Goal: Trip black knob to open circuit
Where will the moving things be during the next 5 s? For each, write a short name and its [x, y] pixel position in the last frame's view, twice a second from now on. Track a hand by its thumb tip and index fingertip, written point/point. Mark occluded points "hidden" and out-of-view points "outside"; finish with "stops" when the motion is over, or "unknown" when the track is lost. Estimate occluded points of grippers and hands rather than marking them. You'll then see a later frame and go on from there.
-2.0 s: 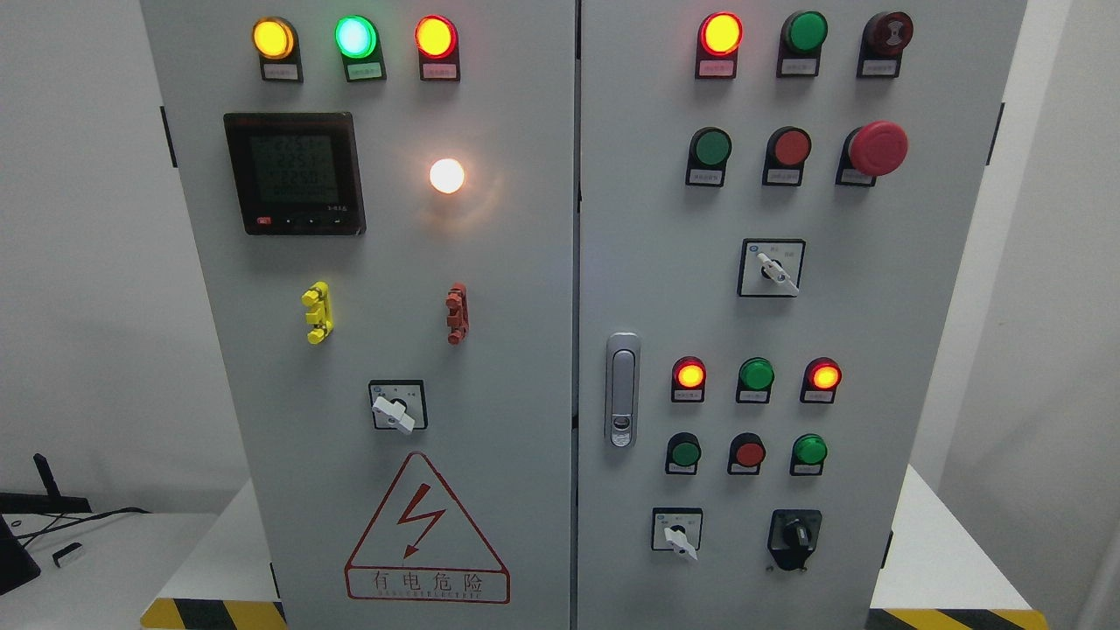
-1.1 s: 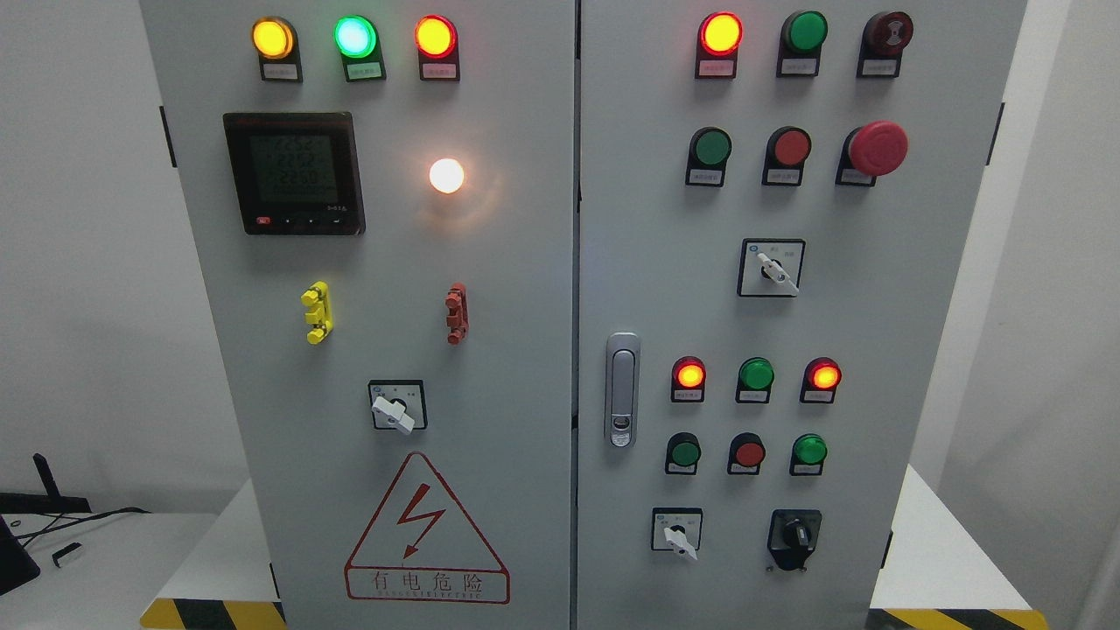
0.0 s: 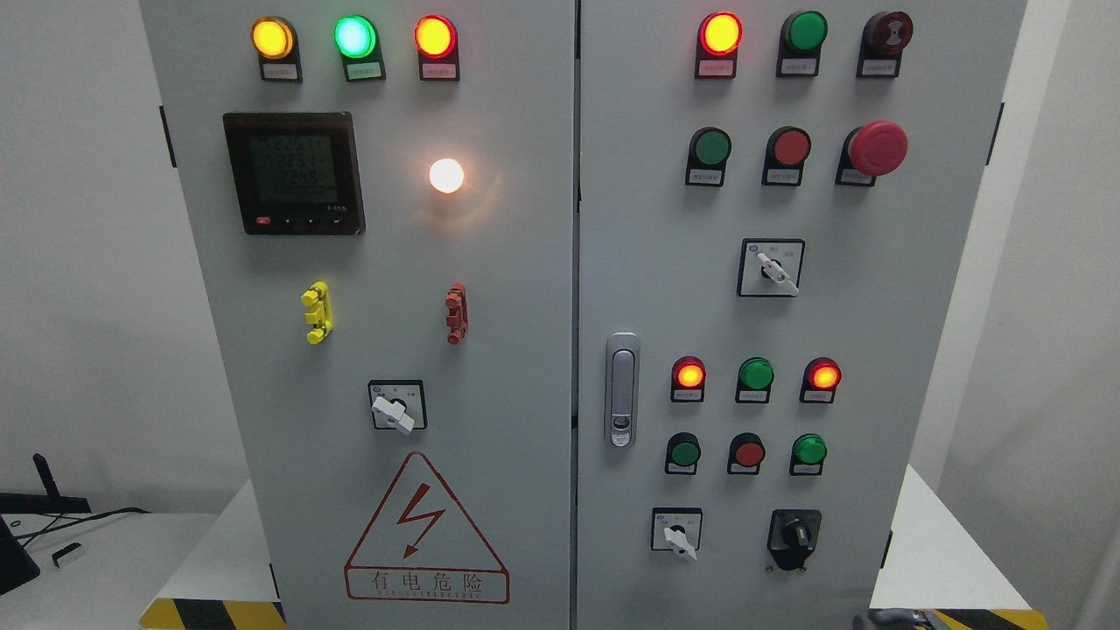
right robot hand: [857, 621]/[871, 614] [846, 602]/[860, 591] [835, 585]/[849, 570] [828, 576]/[840, 560] [816, 566]/[826, 552] [809, 562]/[818, 554] [805, 563]/[814, 556] [802, 562]/[812, 554] [797, 563]/[808, 553] [791, 563]/[804, 553] [786, 563]/[803, 553]

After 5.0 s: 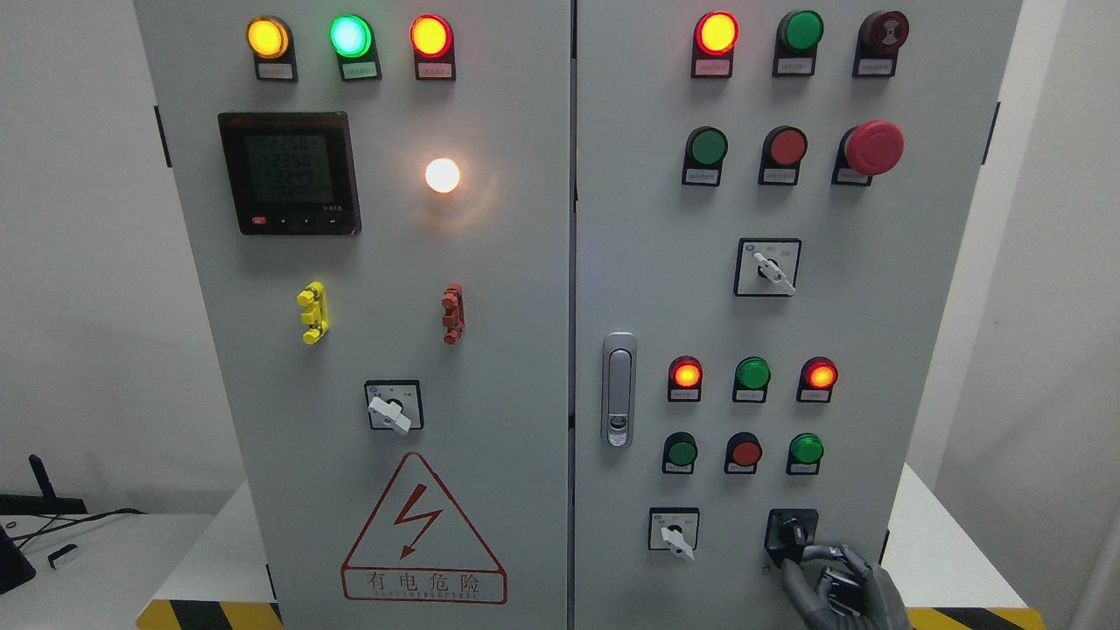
right robot hand: [786, 563]/[803, 553] [777, 562]/[801, 549] [767, 562]/[800, 549] [764, 563]/[797, 551] [762, 565]/[794, 552] [765, 564]/[793, 553] [771, 563]/[794, 554] [778, 562]/[796, 555] [786, 563]/[801, 557] [796, 568]/[809, 559] outside

